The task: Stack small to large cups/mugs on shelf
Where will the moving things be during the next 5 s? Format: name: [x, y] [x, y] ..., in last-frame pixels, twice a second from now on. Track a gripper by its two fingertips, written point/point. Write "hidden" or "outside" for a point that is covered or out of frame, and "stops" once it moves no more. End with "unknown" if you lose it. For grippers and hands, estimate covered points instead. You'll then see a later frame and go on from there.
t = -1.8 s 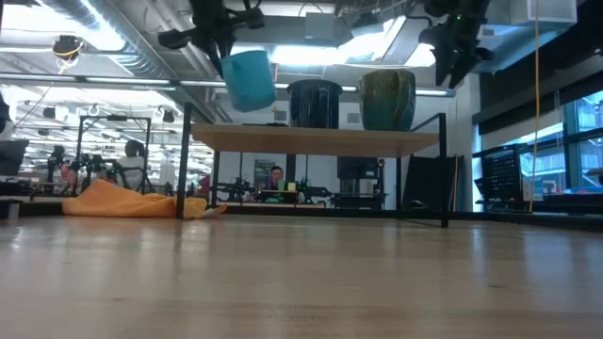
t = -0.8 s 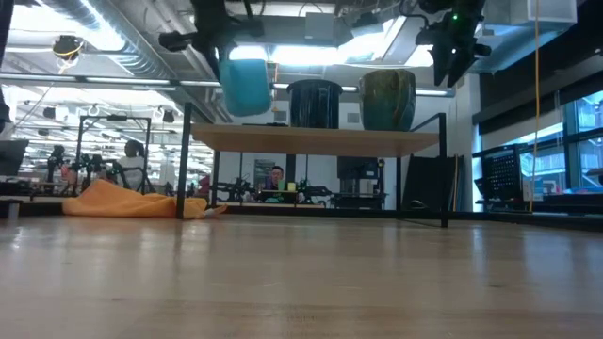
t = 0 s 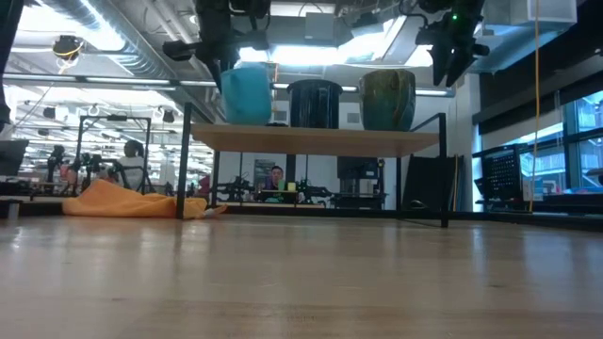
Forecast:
robot's left gripper: [222, 93]/[223, 93] [225, 94]/[226, 94] [225, 95]/[230, 94] [224, 94]/[232, 93] [224, 94]/[232, 93] [214, 76]/[222, 74] [206, 67]/[210, 66] [225, 23]/[228, 20] outside outside outside
robot's right gripper: [437, 86]/[448, 87] [436, 85]/[448, 87] [436, 85]/[448, 87] [436, 85]/[447, 86] [436, 85]/[447, 86] [435, 85]/[447, 86] [388, 59]/[397, 67] outside/[341, 4] outside outside outside

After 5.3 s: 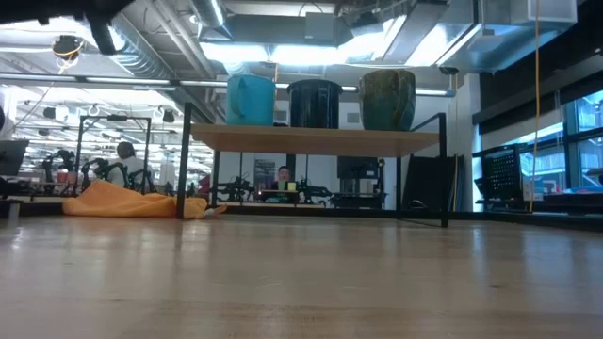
robot's left gripper: outside [157, 34]/[157, 29] [158, 56]/[158, 52] [152, 90]/[153, 86] [140, 124]/[141, 121] [139, 134]/[140, 131] stops
robot's right gripper: outside outside outside/[471, 12] [490, 13]/[469, 36] [497, 57]/[472, 76] [499, 91]/[475, 110] stops

